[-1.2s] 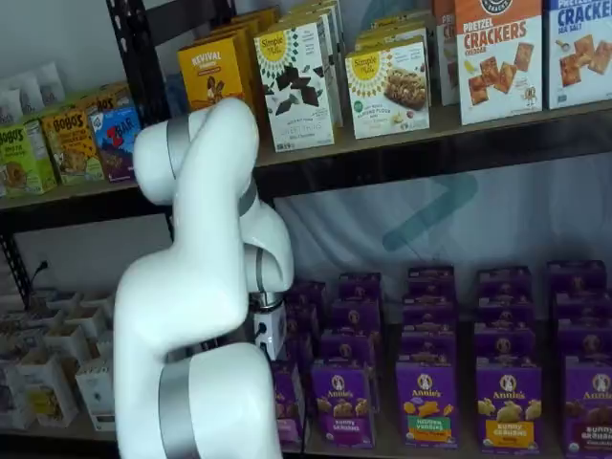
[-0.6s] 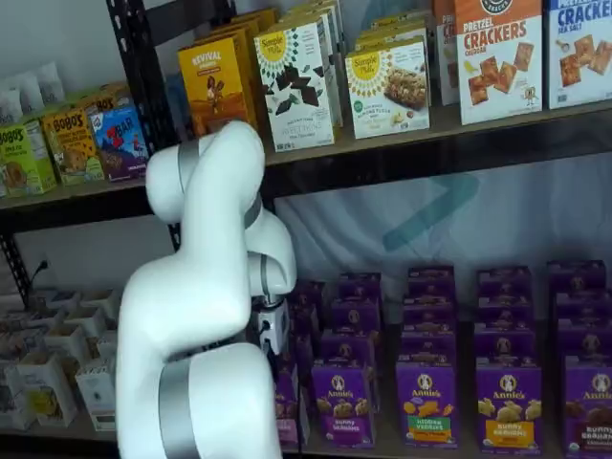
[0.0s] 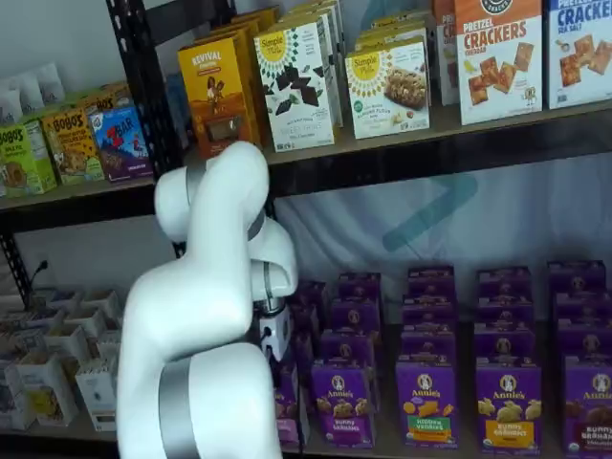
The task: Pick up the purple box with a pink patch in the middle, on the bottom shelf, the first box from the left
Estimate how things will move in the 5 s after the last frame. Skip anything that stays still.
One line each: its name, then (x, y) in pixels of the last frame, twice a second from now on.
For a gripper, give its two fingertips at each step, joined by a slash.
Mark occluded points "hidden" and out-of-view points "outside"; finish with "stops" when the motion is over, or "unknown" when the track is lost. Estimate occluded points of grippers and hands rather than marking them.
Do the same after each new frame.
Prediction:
gripper: (276, 383)/(286, 356) (276, 389)/(286, 362) (277, 394)/(286, 366) (277, 394)/(285, 369) (277, 394)/(285, 371) (277, 395)/(284, 372) (278, 393)/(284, 375) (279, 393)/(285, 376) (279, 392)/(283, 378) (279, 392)/(283, 381) (274, 395)/(278, 384)

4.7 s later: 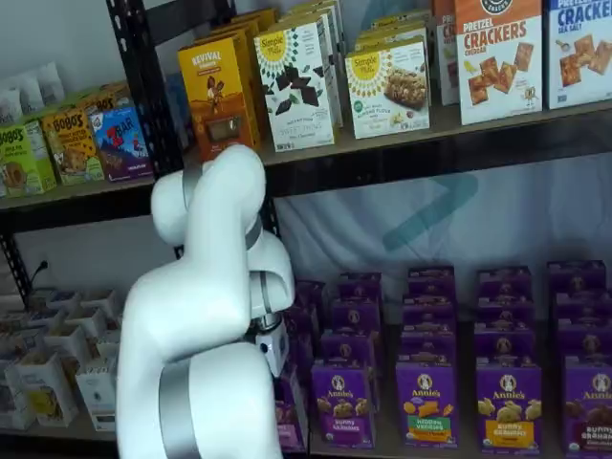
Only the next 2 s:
purple box with pink patch: (273, 408) (267, 415) (262, 416) (262, 413) (266, 406)
gripper: (279, 393)/(282, 382) (271, 395)/(276, 385) (267, 394)/(271, 383) (269, 388)/(274, 377) (275, 382)/(279, 370)

